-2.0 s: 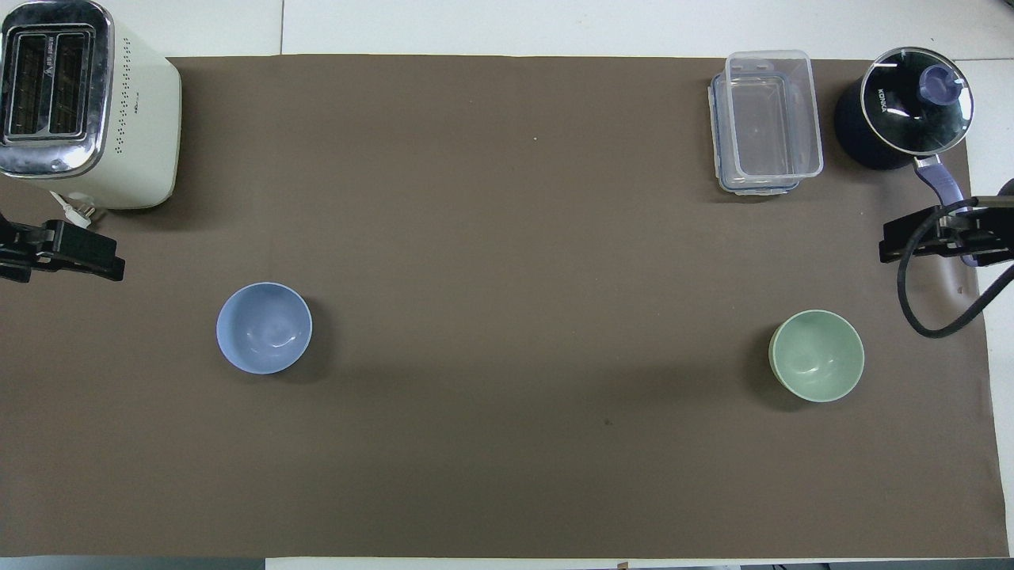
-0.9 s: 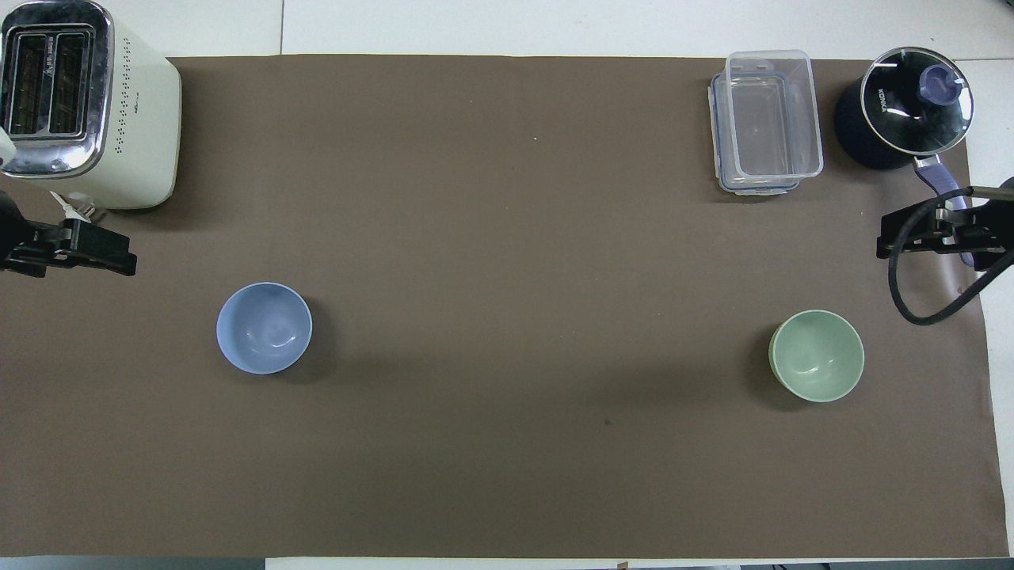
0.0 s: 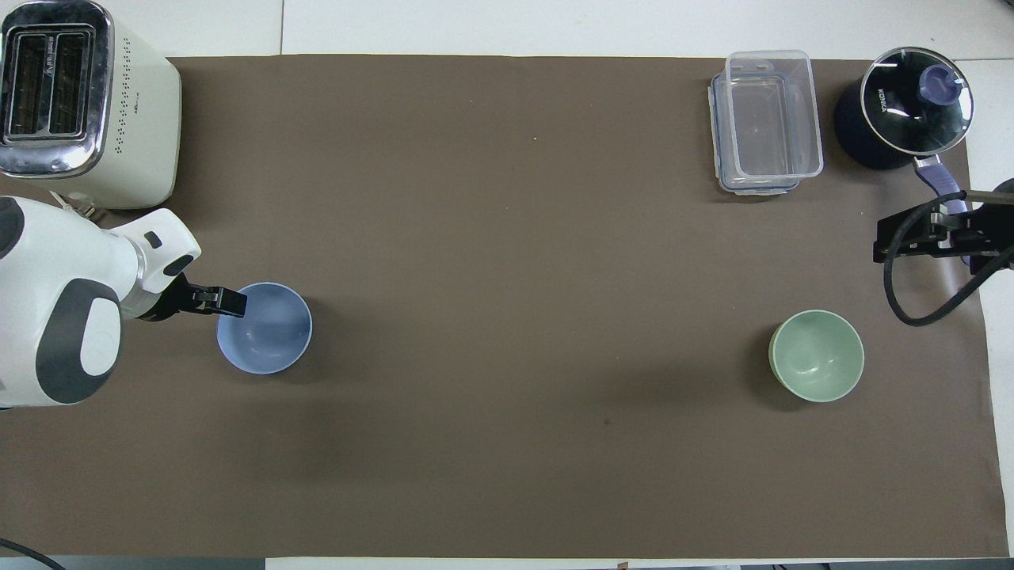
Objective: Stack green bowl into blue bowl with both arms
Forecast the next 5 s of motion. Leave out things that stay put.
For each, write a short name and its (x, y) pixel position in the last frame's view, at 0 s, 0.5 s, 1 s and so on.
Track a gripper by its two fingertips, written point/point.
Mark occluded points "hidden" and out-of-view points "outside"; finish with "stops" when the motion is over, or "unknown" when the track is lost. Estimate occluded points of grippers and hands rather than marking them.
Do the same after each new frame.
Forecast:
blue bowl: (265, 328) (265, 328) (266, 329) (286, 327) (361, 286) (452, 316) (515, 353) stops
green bowl: (816, 356) (816, 356) (816, 356) (816, 356) (816, 356) (815, 358) (816, 361) (824, 343) (759, 318) (617, 315) (555, 324)
robot's left gripper: (238, 308)/(179, 304) (246, 325)/(195, 321) (249, 332)/(215, 328) (234, 322)/(231, 322) (342, 287)/(339, 287) (463, 348)/(461, 348) (476, 352)/(473, 352) (489, 349)/(463, 349) (335, 258)/(267, 275) (142, 255)/(60, 265) (110, 281)/(21, 286)
robot's right gripper: (973, 263)/(881, 252) (984, 298)/(904, 292) (927, 335)/(858, 333) (908, 332)/(846, 331) (897, 347)/(839, 348) (877, 356)/(832, 357) (851, 361)/(846, 361) (872, 339)/(868, 339) (804, 317)/(800, 317) (651, 322)/(647, 322) (592, 332)/(588, 331)

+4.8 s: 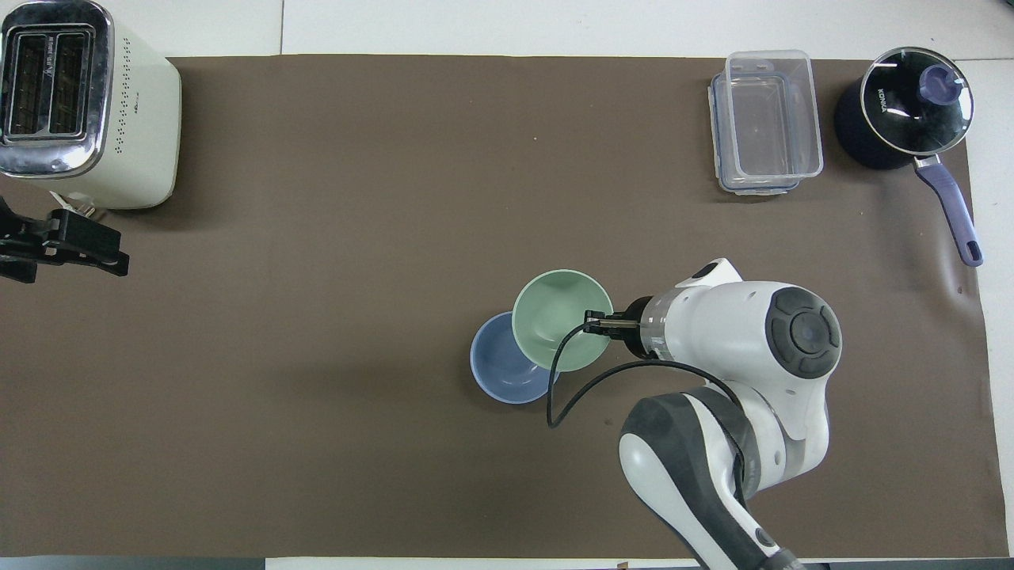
green bowl: (562, 320) (537, 332) (530, 335) (515, 350) stops
robot's left gripper: (115, 265)/(27, 273) (115, 307)/(26, 311) (119, 291)/(31, 295) (114, 286)/(25, 290) stops
robot's right gripper: (602, 328)/(599, 327) (577, 343)/(574, 342) (565, 351)/(562, 351) (553, 362)/(550, 361) (554, 362)/(551, 361) (556, 362)/(553, 362) (574, 361)/(536, 356) (683, 299)/(625, 284) (818, 263)/(751, 251) (913, 258)/(834, 249) (945, 252)/(860, 244)

